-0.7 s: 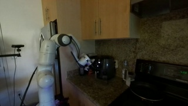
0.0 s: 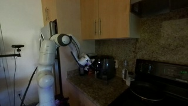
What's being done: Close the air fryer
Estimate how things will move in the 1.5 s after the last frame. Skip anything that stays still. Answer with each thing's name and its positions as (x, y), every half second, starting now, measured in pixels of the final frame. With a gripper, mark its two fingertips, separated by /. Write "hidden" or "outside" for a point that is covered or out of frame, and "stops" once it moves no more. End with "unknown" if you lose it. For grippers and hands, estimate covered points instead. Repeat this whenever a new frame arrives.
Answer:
gripper: (99, 73)/(98, 73) (96, 74)/(95, 74) (95, 75)/(94, 75) (94, 75)/(92, 74)

